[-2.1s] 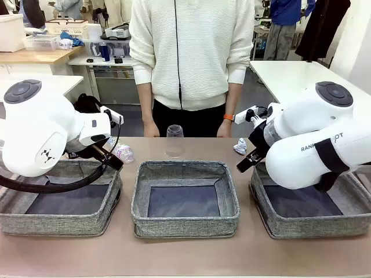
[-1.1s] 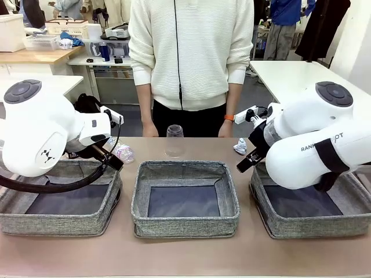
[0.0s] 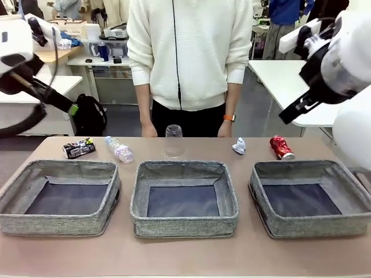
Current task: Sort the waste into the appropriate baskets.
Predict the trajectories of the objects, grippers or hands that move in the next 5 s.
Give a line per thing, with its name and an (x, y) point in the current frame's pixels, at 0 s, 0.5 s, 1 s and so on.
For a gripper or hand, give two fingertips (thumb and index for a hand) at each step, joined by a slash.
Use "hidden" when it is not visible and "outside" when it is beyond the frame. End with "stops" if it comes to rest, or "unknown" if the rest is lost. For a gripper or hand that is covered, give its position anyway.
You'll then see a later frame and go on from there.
hand on the right: (219, 141)/(223, 149) (220, 141)/(224, 149) (220, 141)/(224, 149) (219, 139)/(224, 146) (219, 127)/(228, 135) (221, 113)/(235, 126) stops
robot's left gripper: (75, 110)/(51, 95) (76, 127)/(57, 120) (20, 121)/(20, 139) outside outside stops
robot's right gripper: (319, 99)/(288, 117) (307, 131)/(280, 132) (369, 128)/(359, 98) outside outside outside outside (352, 116)/(333, 92) (281, 131)/(255, 127) (285, 126)/(257, 126) (271, 133)/(249, 135)

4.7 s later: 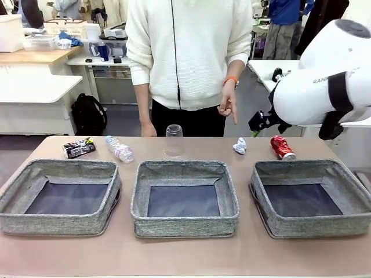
crumpled white paper: (240, 147) (240, 147) (240, 147) (240, 147) (240, 147) (240, 147) (241, 147) (241, 147) (261, 143) (264, 150) (231, 143)
hand on the left: (155, 142)/(151, 149) (156, 141)/(151, 148) (155, 141)/(151, 148) (156, 142)/(151, 149) (156, 142)/(151, 149) (155, 142)/(151, 149) (155, 142)/(151, 149) (155, 142)/(151, 149) (154, 143)/(149, 150) (145, 143)/(140, 151) (137, 144)/(132, 151)
hand on the right: (221, 111)/(236, 124) (221, 111)/(236, 125) (221, 112)/(235, 126) (221, 113)/(235, 127) (221, 113)/(234, 127) (220, 113)/(234, 127) (220, 113)/(234, 128) (220, 114)/(234, 128) (217, 121)/(219, 130) (212, 132)/(213, 139) (207, 141)/(212, 147)
robot's right gripper: (281, 131)/(255, 133) (263, 134)/(243, 137) (252, 140)/(233, 142) (258, 144)/(239, 145) (252, 143)/(234, 143) (244, 146)/(240, 146) (241, 147)/(240, 147) (241, 146)/(240, 146) (253, 143)/(251, 143) (281, 149)/(278, 149) (228, 148)/(225, 148)

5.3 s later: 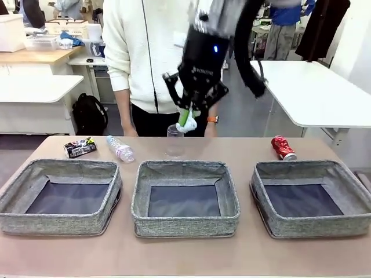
crumpled white paper: (187, 121) (184, 102) (186, 86) (184, 71) (184, 65) (184, 65) (184, 65) (184, 65) (184, 65) (200, 64) (260, 100)
hand on the left: (137, 144)/(133, 152) (141, 144)/(137, 151) (149, 144)/(144, 151) (154, 143)/(150, 150) (157, 143)/(152, 150) stops
hand on the right: (206, 142)/(210, 149) (210, 141)/(214, 148) (214, 142)/(218, 149) (217, 142)/(221, 149) (218, 142)/(222, 149) (218, 142)/(222, 149) (215, 135)/(215, 139) (235, 124)/(245, 131) (259, 118)/(284, 130) (263, 120)/(289, 133) (264, 122)/(290, 134)
robot's right gripper: (187, 124)/(183, 124) (182, 103)/(178, 103) (187, 80)/(183, 80) (185, 65)/(181, 65) (184, 67)/(179, 67) (184, 67)/(179, 67) (184, 67)/(179, 67) (184, 67)/(179, 67) (184, 67)/(179, 67) (185, 67)/(180, 67) (292, 92)/(288, 91)

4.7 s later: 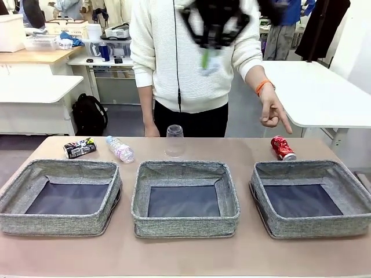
crumpled white paper: (210, 64) (293, 123) (332, 165) (319, 171) (311, 192) (309, 207) stops
hand on the left: (159, 142)/(154, 149) (159, 143)/(154, 150) (159, 143)/(154, 150) (160, 143)/(155, 150) (160, 143)/(155, 150) (162, 142)/(157, 149) (166, 141)/(161, 148) (163, 142)/(158, 149) (158, 144)/(153, 150) stops
hand on the right: (264, 121)/(290, 133) (264, 122)/(290, 135) (265, 123)/(290, 136) (265, 123)/(290, 137) (264, 123)/(289, 137) (260, 123)/(283, 137) (237, 124)/(244, 131) (223, 134)/(224, 140) (222, 142)/(226, 149) stops
robot's right gripper: (205, 66)/(201, 66) (336, 126)/(331, 125) (336, 171)/(333, 169) (325, 176)/(316, 170) (326, 178)/(309, 169) (330, 179)/(301, 163) (295, 151)/(274, 125) (296, 103)/(308, 65) (290, 109)/(294, 73) stops

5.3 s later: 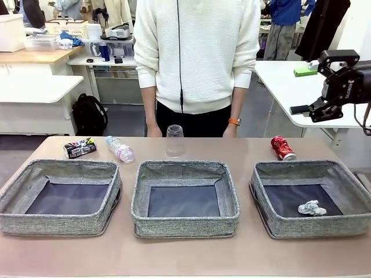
hand on the left: (161, 143)/(157, 150) (172, 114)/(171, 125) (176, 111)/(173, 122) stops
robot's left gripper: outside outside outside outside outside (93, 98)/(92, 101) (97, 99)/(93, 98) (127, 110)/(124, 90) (132, 124)/(132, 103) (148, 137)/(147, 122) (156, 140)/(154, 127)

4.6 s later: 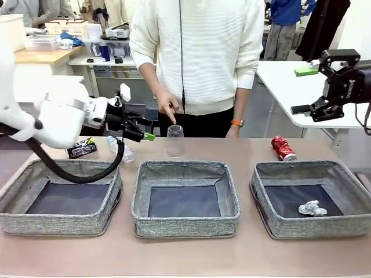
clear plastic cup: (174, 141) (174, 141) (174, 141) (174, 141) (175, 141) (176, 142) (177, 141) (173, 136) (133, 100) (103, 110) (83, 117)
hand on the left: (174, 112)/(175, 123) (174, 112)/(175, 123) (174, 112)/(175, 123) (174, 112)/(175, 123) (173, 112)/(175, 123) (173, 113)/(175, 124) (173, 113)/(175, 124) (172, 113)/(174, 123) (169, 116)/(171, 126) (159, 131)/(157, 140) (152, 144)/(146, 151)
hand on the right: (226, 144)/(230, 151) (226, 143)/(230, 150) (226, 143)/(230, 150) (225, 143)/(229, 150) (224, 143)/(228, 150) (224, 143)/(228, 150) (224, 143)/(228, 150) (224, 143)/(228, 150) (223, 143)/(227, 150) (219, 143)/(223, 150) (217, 142)/(221, 149)
robot's left gripper: (151, 137)/(149, 122) (157, 140)/(156, 127) (164, 146)/(161, 133) (172, 146)/(169, 133) (177, 145)/(173, 133) (180, 143)/(178, 138) (179, 140)/(178, 140) (175, 136)/(175, 135) (138, 102)/(138, 101) (86, 121)/(86, 120) (84, 122)/(85, 122)

